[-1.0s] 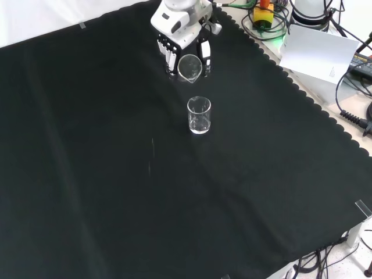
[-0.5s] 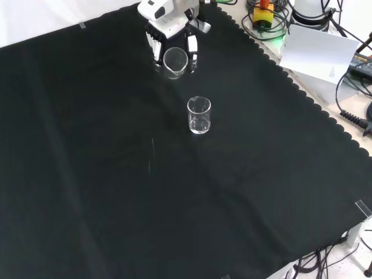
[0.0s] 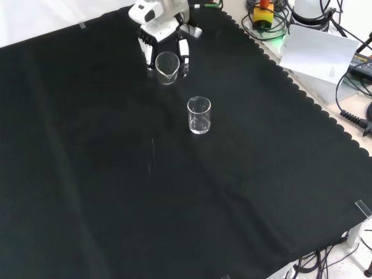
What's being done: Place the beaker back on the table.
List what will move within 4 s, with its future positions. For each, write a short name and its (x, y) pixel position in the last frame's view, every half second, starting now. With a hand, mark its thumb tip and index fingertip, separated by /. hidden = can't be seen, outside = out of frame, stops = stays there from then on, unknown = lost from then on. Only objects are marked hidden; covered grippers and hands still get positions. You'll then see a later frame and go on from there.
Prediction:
clear glass beaker: (167, 68) (155, 81) (147, 91) (146, 99) (146, 104) (147, 105) (145, 104) (143, 103) (146, 106)
five-fingered robot hand: (184, 75)/(151, 74) (172, 87)/(139, 87) (164, 96)/(131, 97) (163, 102)/(131, 104) (163, 107)/(131, 109) (164, 108)/(132, 111) (162, 106)/(131, 109) (158, 103)/(127, 107) (159, 102)/(128, 108)

